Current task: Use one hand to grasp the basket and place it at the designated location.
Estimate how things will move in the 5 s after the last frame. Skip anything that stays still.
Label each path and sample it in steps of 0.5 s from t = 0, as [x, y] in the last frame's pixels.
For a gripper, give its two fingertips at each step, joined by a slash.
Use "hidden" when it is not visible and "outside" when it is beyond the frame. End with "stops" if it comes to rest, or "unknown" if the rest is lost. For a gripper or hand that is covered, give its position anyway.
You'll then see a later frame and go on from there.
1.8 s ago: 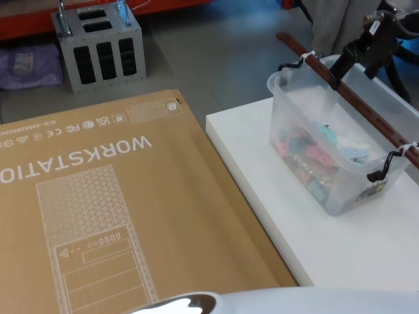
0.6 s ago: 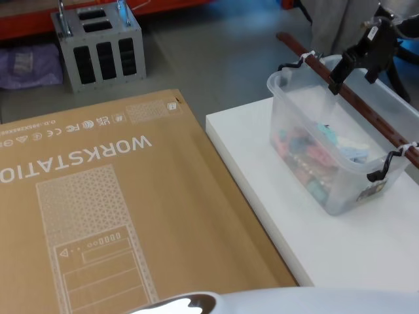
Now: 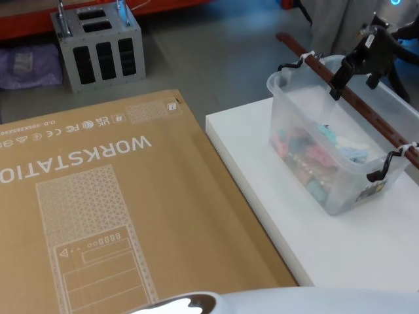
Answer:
clear plastic basket with brown handle: [344, 131] [344, 131] [344, 131] [344, 131] [344, 131] [344, 131] [346, 132] [347, 132] [347, 129] [345, 119] [344, 111]
black robot gripper: [335, 98]/[371, 87] [327, 104]/[363, 94] [321, 114]/[356, 103] [315, 124]/[348, 113] [320, 124]/[352, 114] [332, 122]/[353, 115] [340, 120]/[352, 117] [344, 119]/[351, 116] [347, 115]/[352, 113] [351, 107]/[356, 105] [353, 99]/[358, 96]

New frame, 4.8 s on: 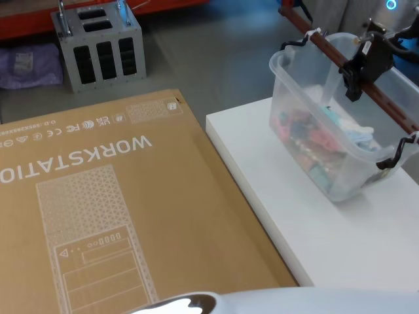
clear plastic basket with brown handle: [345, 113] [344, 109] [342, 105] [329, 109] [316, 110] [297, 114] [276, 122] [247, 134] [223, 148] [203, 162] [188, 172]
black robot gripper: [353, 100]/[358, 97] [353, 96]/[358, 94] [352, 93]/[357, 90] [333, 96]/[337, 92] [317, 97]/[320, 93] [296, 102]/[299, 98] [276, 108]/[278, 104] [248, 120]/[250, 115] [226, 132]/[227, 127] [211, 145]/[209, 140] [196, 156]/[194, 151]

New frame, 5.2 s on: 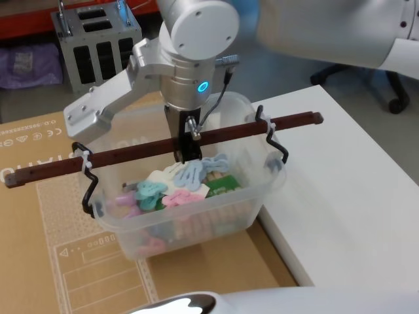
clear plastic basket with brown handle: [183, 175] [166, 187] [150, 204] [140, 217] [136, 225] [134, 229] stops
black robot gripper: [191, 161]/[189, 156] [175, 174]/[173, 169] [160, 191]/[158, 185] [150, 205]/[148, 199] [144, 216]/[142, 210] [141, 223]/[139, 216] [142, 226]/[139, 213] [143, 233]/[138, 206] [151, 234]/[143, 194] [155, 222]/[148, 184] [160, 209]/[154, 173]

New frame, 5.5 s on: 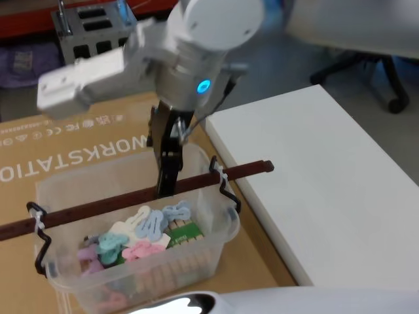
clear plastic basket with brown handle: [134, 230] [134, 230] [134, 230] [134, 230] [134, 230] [134, 230] [134, 230] [134, 230] [134, 230] [136, 228] [138, 219]
black robot gripper: [164, 196]/[160, 162] [162, 192]/[158, 158] [157, 195]/[154, 160] [148, 207]/[145, 171] [141, 215]/[138, 178] [140, 219]/[136, 183] [141, 226]/[136, 189] [142, 236]/[136, 198] [142, 241]/[137, 207] [146, 226]/[143, 209] [151, 214]/[149, 201]

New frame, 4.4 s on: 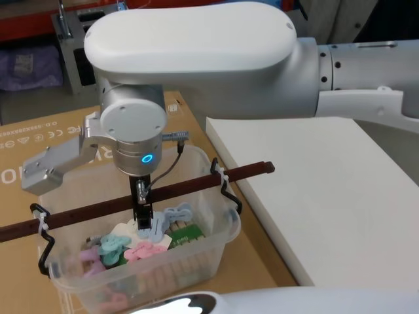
clear plastic basket with brown handle: [136, 230] [138, 221] [140, 212] [143, 203] [164, 181] [186, 159] [208, 137] [251, 117] [288, 103] [324, 103] [347, 108]
black robot gripper: [145, 228]/[141, 211] [150, 216]/[148, 202] [155, 204]/[154, 194] [160, 192]/[160, 186] [181, 168]/[182, 163] [202, 145]/[204, 140] [223, 122]/[225, 117] [260, 108]/[264, 104] [293, 96]/[297, 93] [327, 93]/[332, 90] [351, 98]/[357, 95]

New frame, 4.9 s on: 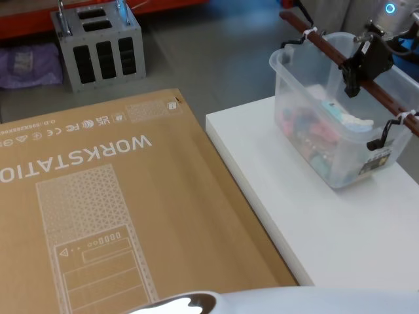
clear plastic basket with brown handle: [346, 107] [348, 112] [350, 118] [352, 121] [353, 120] [353, 120] [353, 118] stops
black robot gripper: [351, 96]/[356, 94] [353, 105]/[358, 102] [354, 113]/[360, 111] [353, 119]/[362, 116] [347, 120]/[367, 116] [343, 113]/[375, 105] [346, 93]/[384, 85] [352, 73]/[391, 68] [352, 70]/[391, 65] stops

